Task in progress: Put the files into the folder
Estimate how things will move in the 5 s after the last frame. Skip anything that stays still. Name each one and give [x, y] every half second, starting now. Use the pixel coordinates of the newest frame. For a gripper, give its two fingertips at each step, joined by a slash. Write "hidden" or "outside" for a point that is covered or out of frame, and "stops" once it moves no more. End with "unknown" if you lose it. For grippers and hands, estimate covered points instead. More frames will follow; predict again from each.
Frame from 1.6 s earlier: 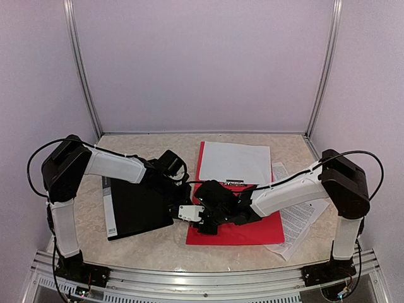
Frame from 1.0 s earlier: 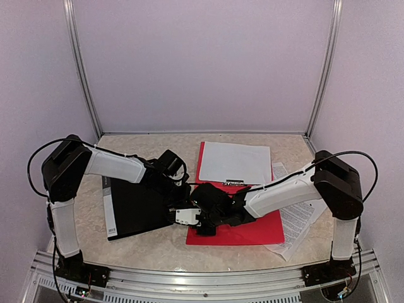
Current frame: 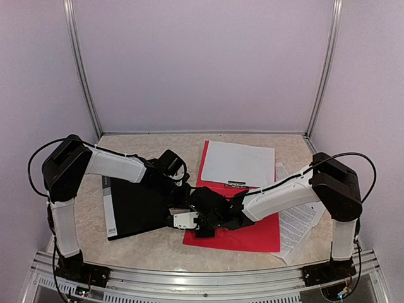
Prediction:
open red folder with white paper: [235, 198] [235, 199] [235, 199] [235, 198] [235, 198] [236, 199] [235, 201] [231, 202] [227, 201] [227, 198] [229, 194]
robot's left gripper: [192, 208]/[192, 207] [191, 207]/[191, 207] [191, 206]/[191, 206] [190, 206]/[191, 206] [191, 207]/[191, 207] [191, 206]/[191, 206] [191, 206]/[191, 206] [190, 207]/[190, 206] [181, 210]/[181, 210] [182, 210]/[182, 210] [188, 210]/[188, 209]
robot's right gripper: [190, 223]/[190, 223] [190, 224]/[190, 224] [190, 224]/[190, 224] [191, 224]/[191, 224] [194, 224]/[194, 224] [197, 223]/[197, 223] [198, 221]/[198, 221] [188, 225]/[189, 217] [196, 225]/[197, 218] [207, 223]/[208, 218] [187, 226]/[188, 218]

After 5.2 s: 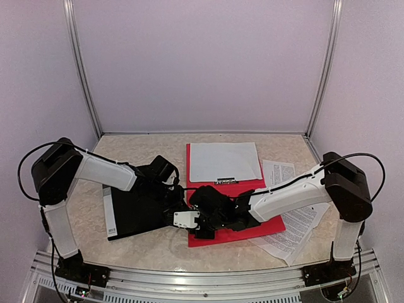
robot's right gripper: [187, 229]/[188, 221] [190, 230]/[190, 226] [191, 227]/[191, 226] [192, 226]/[192, 226] [191, 226]/[191, 226] [191, 225]/[191, 225] [190, 225]/[190, 225] [190, 225]/[190, 225] [193, 224]/[193, 224] [194, 223]/[194, 223] [196, 222]/[196, 222]

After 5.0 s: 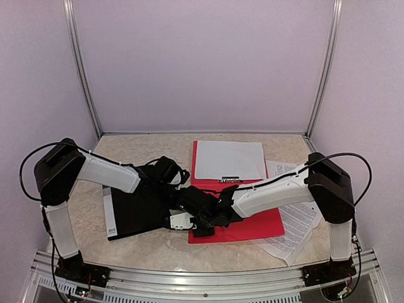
open red folder with white paper: [232, 192] [231, 186] [232, 181] [236, 181] [237, 184] [239, 188] [240, 188] [232, 188] [218, 188] [205, 189] [203, 189]
small printed sheet: [280, 179] [279, 174] [279, 170] [283, 171] [282, 172] [281, 171] [281, 170] [275, 168] [265, 164] [255, 160] [254, 159]
robot's left gripper: [190, 207]/[190, 207] [191, 205]/[192, 205] [188, 207]/[188, 207] [181, 210]/[185, 210] [180, 200]/[184, 200] [182, 191]/[187, 193] [193, 190]/[197, 195] [179, 194]/[185, 199] [175, 195]/[181, 202] [179, 206]/[183, 215] [202, 216]/[203, 225]
robot's right gripper: [196, 222]/[196, 222] [201, 220]/[201, 220] [216, 212]/[216, 212] [219, 221]/[219, 221] [219, 221]/[219, 221] [231, 240]/[231, 224] [225, 221]/[235, 204] [213, 223]/[227, 211] [216, 219]/[218, 216] [217, 228]/[218, 226] [224, 219]/[227, 213]

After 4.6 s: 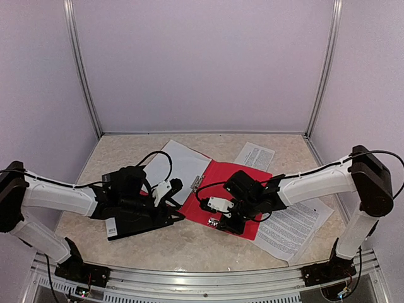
open red folder with white paper: [203, 189] [203, 189] [204, 188] [204, 188] [204, 189] [203, 189] [203, 190] [202, 190] [197, 190] [194, 190] [188, 192]
robot's left gripper: [180, 208]/[184, 218] [206, 216]/[206, 225] [209, 224]/[208, 231] [212, 224]/[211, 228] [216, 228]/[216, 228] stops
robot's right gripper: [218, 228]/[219, 225] [225, 217]/[229, 212] [236, 221]/[240, 219] [236, 221]/[239, 220] [238, 227]/[242, 226] [241, 229]/[244, 228] [241, 231]/[243, 230] [240, 229]/[242, 229] [241, 227]/[241, 227] [240, 227]/[240, 227] [238, 223]/[238, 223]

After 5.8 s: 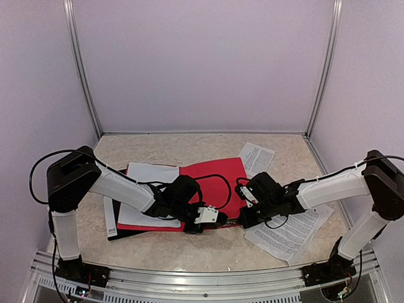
open red folder with white paper: [183, 196] [180, 200] [173, 207] [166, 212] stops
robot's left gripper: [215, 229]/[215, 229] [216, 230]/[216, 230] [217, 231]/[217, 231] [221, 240]/[221, 241] [218, 243]/[217, 244] [208, 223]/[209, 235] [216, 222]/[218, 232] [214, 220]/[216, 229] stops
robot's right gripper: [238, 221]/[238, 221] [238, 219]/[238, 219] [239, 219]/[239, 219] [232, 213]/[232, 213] [231, 214]/[231, 214] [231, 216]/[231, 216] [231, 216]/[231, 216] [230, 217]/[230, 217] [230, 217]/[230, 217] [229, 216]/[229, 216] [227, 215]/[227, 215]

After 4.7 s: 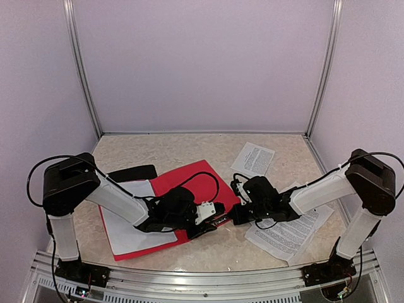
robot's left gripper: [213, 221]/[215, 229] [213, 221]/[215, 230] [212, 221]/[214, 229] [212, 221]/[213, 230] [212, 222]/[213, 230] [213, 224]/[214, 232] [213, 224]/[214, 232] [215, 227]/[216, 235] [213, 222]/[215, 234] [221, 210]/[224, 228] [231, 215]/[232, 228]
robot's right gripper: [228, 215]/[228, 215] [227, 215]/[227, 215] [226, 214]/[226, 214] [225, 214]/[225, 214] [225, 214]/[225, 214] [226, 214]/[226, 214] [222, 211]/[222, 211] [221, 207]/[228, 204] [234, 205]/[245, 202] [232, 216]/[240, 213] [231, 215]/[238, 213]

